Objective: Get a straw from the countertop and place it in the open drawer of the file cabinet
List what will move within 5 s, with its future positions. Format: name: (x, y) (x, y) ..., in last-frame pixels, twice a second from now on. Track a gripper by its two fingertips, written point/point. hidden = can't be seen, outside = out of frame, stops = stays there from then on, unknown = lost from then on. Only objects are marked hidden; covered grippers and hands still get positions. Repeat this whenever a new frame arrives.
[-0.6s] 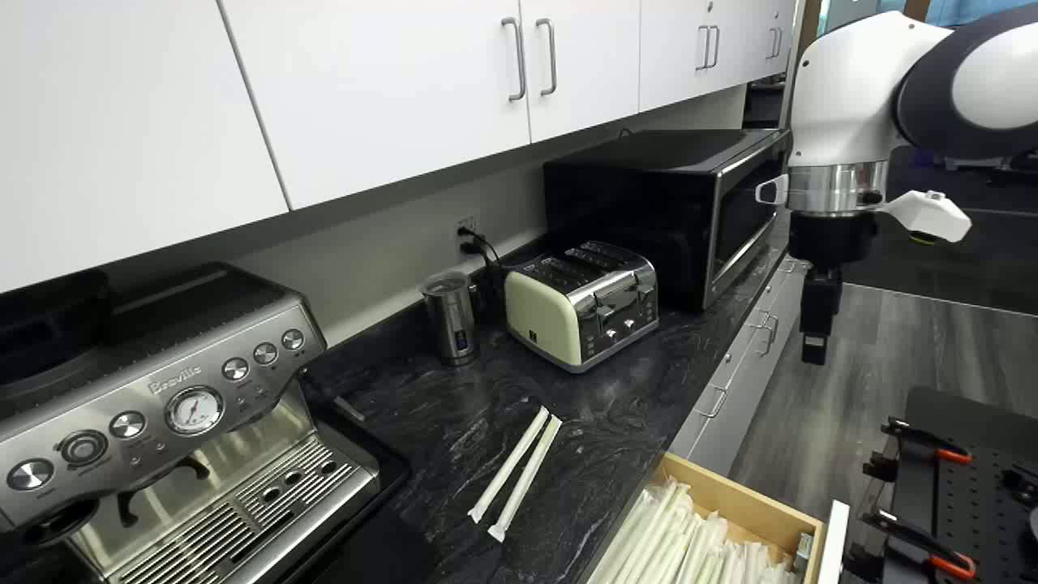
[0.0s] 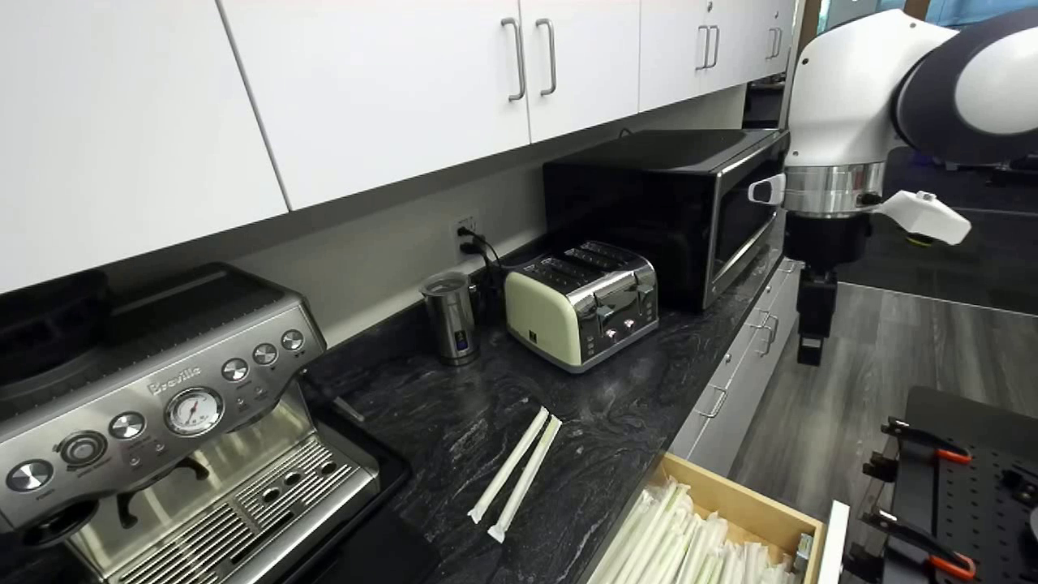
gripper: (806, 332)/(806, 361) (704, 333)/(720, 376) (646, 345)/(663, 392) (635, 344)/(660, 392) (570, 366)/(609, 405) (539, 402)/(590, 425) (539, 411)/(592, 432) (549, 450)/(579, 461) (529, 457)/(556, 466) (520, 461)/(545, 469) (526, 467)/(528, 468)

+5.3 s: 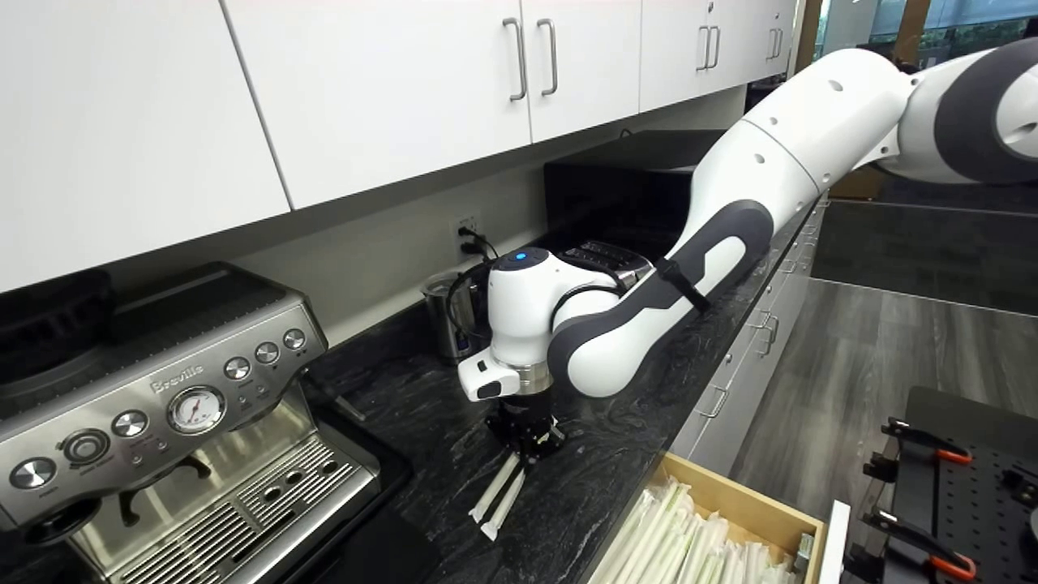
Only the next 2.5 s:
paper-wrapped straw: (522, 475) (565, 486) (634, 519) (693, 548) (688, 556) (688, 556)
gripper: (525, 468)/(526, 468) (569, 474)/(570, 474) (651, 527)/(651, 528) (696, 540)/(698, 541) (677, 518)/(715, 542) (657, 473)/(723, 517)

